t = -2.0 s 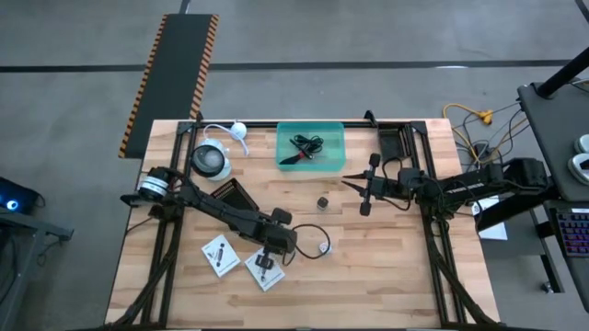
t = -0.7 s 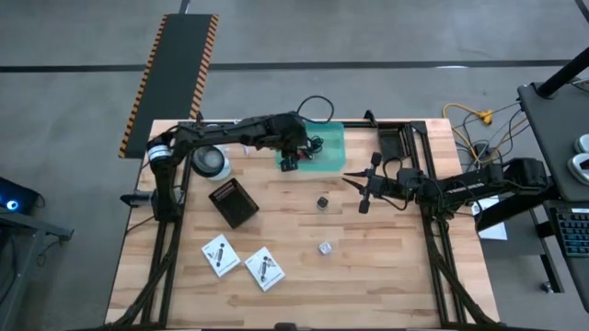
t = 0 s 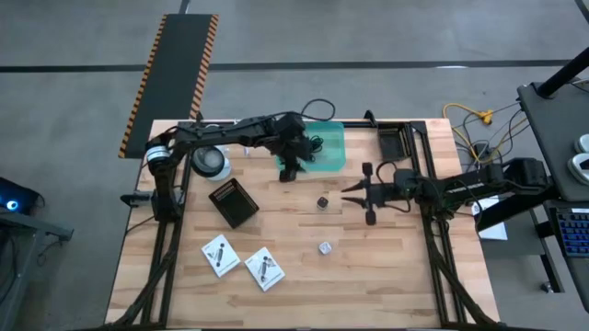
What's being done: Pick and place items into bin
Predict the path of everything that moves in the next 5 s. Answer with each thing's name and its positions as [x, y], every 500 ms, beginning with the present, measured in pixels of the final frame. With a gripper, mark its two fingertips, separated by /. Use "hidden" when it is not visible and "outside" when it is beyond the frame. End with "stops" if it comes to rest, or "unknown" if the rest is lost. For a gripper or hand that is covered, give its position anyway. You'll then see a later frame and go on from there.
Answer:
robot's left gripper: [307, 158]/[305, 168] [324, 191]/[318, 200] [330, 196]/[325, 205] [330, 194]/[324, 203] [329, 197]/[324, 206] [330, 198]/[326, 205] [299, 197]/[298, 205] [265, 191]/[269, 198] [247, 199]/[252, 204] [245, 197]/[253, 208] [272, 195]/[277, 209]
robot's right gripper: [340, 197]/[340, 193] [338, 188]/[339, 184] [341, 188]/[342, 184] [342, 188]/[342, 184] [342, 188]/[342, 184] [342, 188]/[342, 184] [342, 186]/[342, 182] [342, 182]/[343, 179] stops

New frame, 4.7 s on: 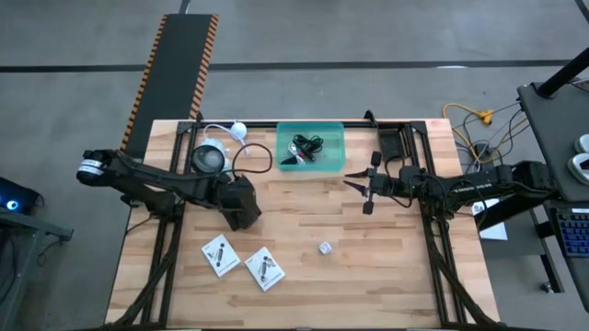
white and blue charger: [325, 248] [326, 249] [326, 249] [327, 249] [328, 248] [330, 242] [330, 240] [327, 239] [323, 238] [288, 226] hidden
robot's left gripper: [247, 196]/[255, 207] [299, 208]/[301, 224] [321, 241]/[319, 257] [324, 238]/[325, 254] [327, 240]/[325, 257] [332, 238]/[330, 254] [332, 233]/[332, 249] [335, 235]/[334, 248] [332, 236]/[331, 244] [294, 223]/[295, 232] [259, 209]/[262, 217]

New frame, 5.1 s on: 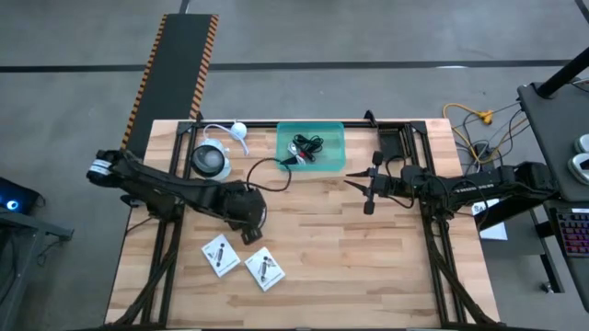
white product box: [264, 268] [264, 268] [264, 268] [264, 268] [264, 268] [264, 268] [272, 254] [282, 235] [292, 216] [303, 199] [313, 182]
robot's left gripper: [258, 211]/[261, 218] [242, 212]/[245, 220] [243, 209]/[248, 223] [276, 221]/[272, 237] [276, 242]/[268, 256] [282, 251]/[273, 264] [280, 258]/[274, 267] [279, 261]/[279, 262] [294, 214]/[294, 215] [305, 180]/[305, 180] [310, 161]/[310, 161]

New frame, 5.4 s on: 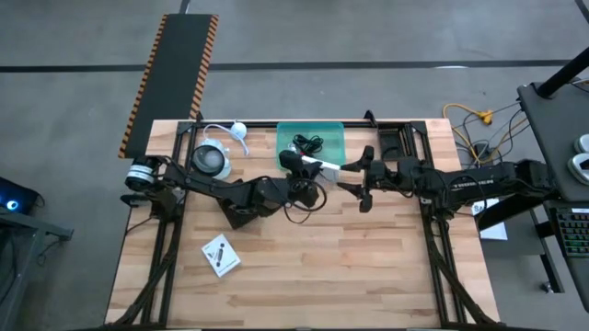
white product box: [321, 169] [323, 168] [325, 166] [345, 151] [367, 140] [384, 138] [394, 136] [393, 134] [393, 131] [397, 131] [401, 131]
robot's left gripper: [318, 159]/[318, 159] [319, 157]/[319, 157] [318, 156]/[319, 159] [297, 156]/[301, 163] [280, 158]/[286, 165] stops
robot's right gripper: [336, 182]/[337, 169] [327, 181]/[328, 168] [327, 170]/[328, 168] [347, 153]/[348, 151] [372, 143]/[373, 142] [394, 140]/[396, 140] [399, 139]/[400, 139] [398, 139]/[399, 138] [396, 137]/[397, 137] [392, 132]/[393, 132] [398, 135]/[399, 135]

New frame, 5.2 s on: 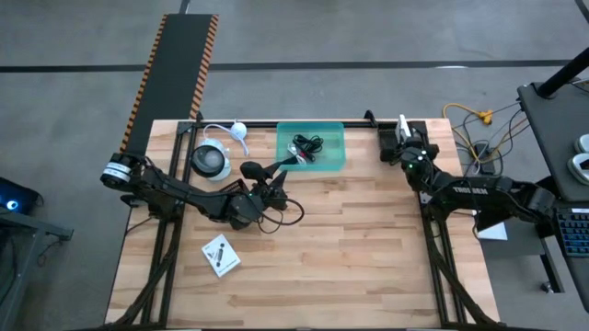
white product box: [403, 131] [397, 137] [390, 143] stops
white product box: [221, 256] [221, 256] [221, 256] [221, 256] [221, 256] [221, 256] hidden [221, 256] [222, 256] [231, 257] [248, 261]
robot's left gripper: [278, 161]/[283, 168] [278, 161]/[283, 168] [278, 161]/[283, 168] [279, 164]/[284, 171] [302, 219]/[302, 230] [270, 248]/[269, 258] [224, 274]/[223, 283] [211, 261]/[209, 271] [215, 259]/[212, 269] [224, 260]/[221, 269] [240, 268]/[240, 269]
robot's right gripper: [401, 136]/[402, 136] [399, 135]/[404, 135] [399, 135]/[404, 134] [362, 147]/[363, 145] [359, 152]/[361, 149] [360, 152]/[361, 149] [359, 155]/[360, 152] stops

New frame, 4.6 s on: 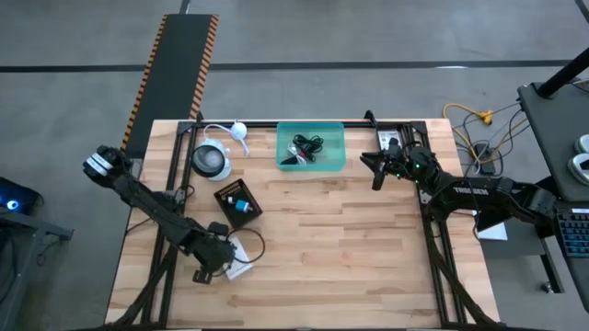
white product box: [233, 257] [252, 261] [268, 254] [280, 241] [287, 232] [292, 224] [297, 214] [298, 211] [309, 189] [359, 154] [386, 140]
robot's left gripper: [226, 260]/[223, 268] [245, 272]/[244, 272] [262, 270]/[262, 270] [274, 255]/[274, 255] [287, 239]/[287, 239] [291, 236]/[291, 236] [294, 224]/[294, 224] [295, 222]/[295, 222] [293, 215]/[293, 227] [290, 210]/[288, 227] [289, 209]/[287, 226]
robot's right gripper: [359, 157]/[360, 154] [359, 157]/[360, 155] [358, 170]/[357, 167] [346, 192]/[346, 183] [345, 227]/[340, 217] [322, 227]/[315, 218] [309, 219]/[303, 210] [307, 215]/[304, 211] [314, 197]/[314, 196] [362, 155]/[362, 154] [392, 149]/[392, 148]

